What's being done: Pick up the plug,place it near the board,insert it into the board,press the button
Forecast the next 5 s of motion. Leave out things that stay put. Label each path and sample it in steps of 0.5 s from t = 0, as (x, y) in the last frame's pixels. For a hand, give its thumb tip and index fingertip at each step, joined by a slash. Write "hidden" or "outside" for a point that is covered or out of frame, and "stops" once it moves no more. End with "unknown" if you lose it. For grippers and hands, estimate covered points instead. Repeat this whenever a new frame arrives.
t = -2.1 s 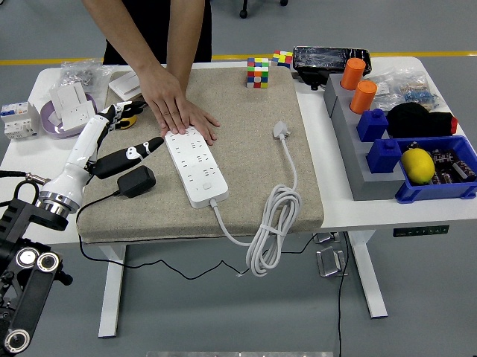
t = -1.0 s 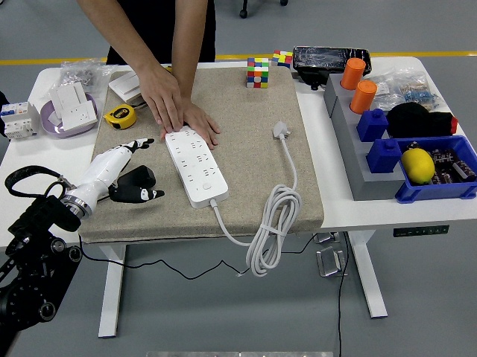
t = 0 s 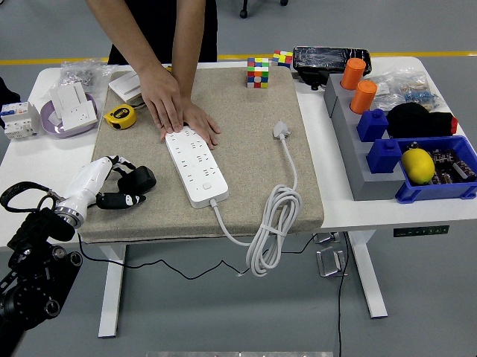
black power adapter plug: (137, 182) (139, 185) (145, 171) (170, 156) (189, 159) (179, 159) (174, 162) (171, 165) stops
white and black robot hand: (145, 198)/(135, 169) (148, 197)/(135, 176) (154, 184)/(139, 161) (178, 171)/(167, 145) (195, 174)/(187, 147) (185, 173)/(177, 148) (180, 175)/(171, 150) (177, 177)/(168, 152) stops

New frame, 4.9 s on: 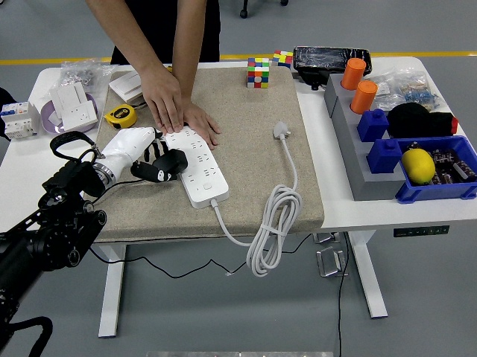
white and black robot hand: (177, 176)/(166, 152) (176, 178)/(165, 153) (175, 182)/(170, 156) (176, 177)/(173, 132) (178, 148)/(168, 109) (170, 123)/(154, 102) (167, 153)/(160, 142) (173, 166)/(167, 160) (172, 166)/(167, 158) (174, 168)/(167, 159) (184, 166)/(172, 159)

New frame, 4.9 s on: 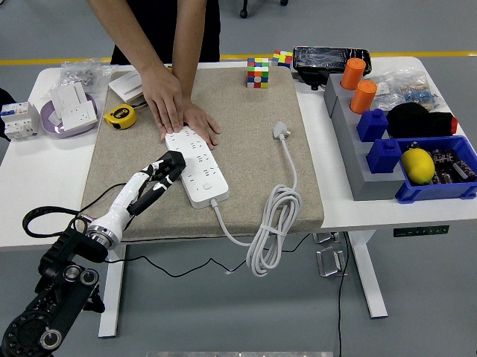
black power adapter plug: (168, 165) (170, 164) (172, 164) (176, 163) stops
white and black robot hand: (183, 166)/(171, 159) (190, 168)/(174, 158) (198, 169)/(180, 155) (206, 170)/(195, 153) (217, 166)/(206, 147) (227, 168)/(216, 147) (222, 167)/(210, 144) (243, 170)/(229, 137) (256, 192)/(250, 153) (230, 205)/(243, 176) (209, 207)/(223, 176)

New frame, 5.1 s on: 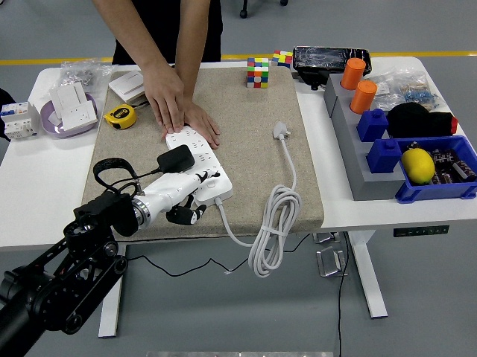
white and black robot hand: (205, 207)/(219, 175) (199, 213)/(213, 183) (199, 213)/(213, 183) (201, 218)/(216, 185) (198, 220)/(216, 186) (199, 209)/(217, 178) (206, 150)/(216, 111) (215, 153)/(214, 113) (223, 169)/(206, 111) (197, 205)/(205, 159) (196, 202)/(209, 184)

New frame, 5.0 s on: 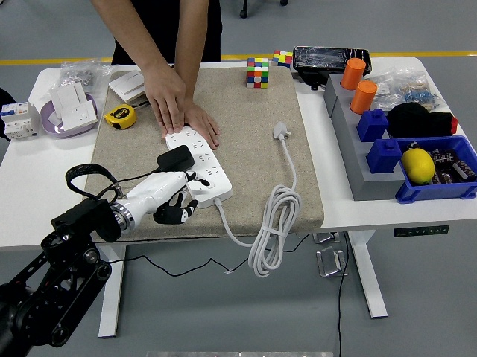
white and black robot hand: (196, 202)/(209, 184) (201, 200)/(213, 183) (200, 201)/(212, 183) (198, 202)/(210, 184) (199, 205)/(210, 186) (198, 205)/(209, 187) (197, 190)/(208, 171) (196, 158)/(203, 136) (197, 153)/(189, 125) (189, 136)/(173, 104) (195, 169)/(183, 124)

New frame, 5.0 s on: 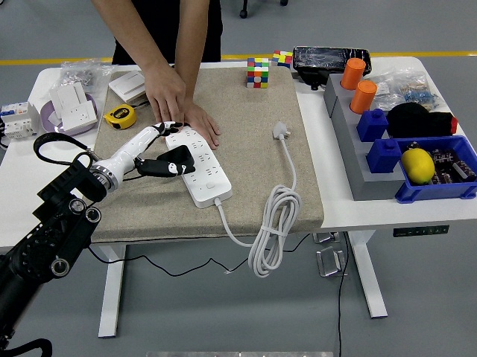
black power adapter plug: (175, 161) (175, 161) (175, 161) (176, 161) (177, 160) (178, 160) (179, 158) (180, 155) (175, 139) (141, 137) (124, 166)
white and black robot hand: (195, 169)/(183, 124) (180, 173)/(178, 133) (178, 176)/(175, 142) (179, 178)/(172, 149) (181, 174)/(172, 149) (182, 173)/(172, 149) (182, 170)/(171, 148) (182, 165)/(171, 144) (178, 152)/(165, 130) (146, 149)/(130, 130) (130, 175)/(113, 158)

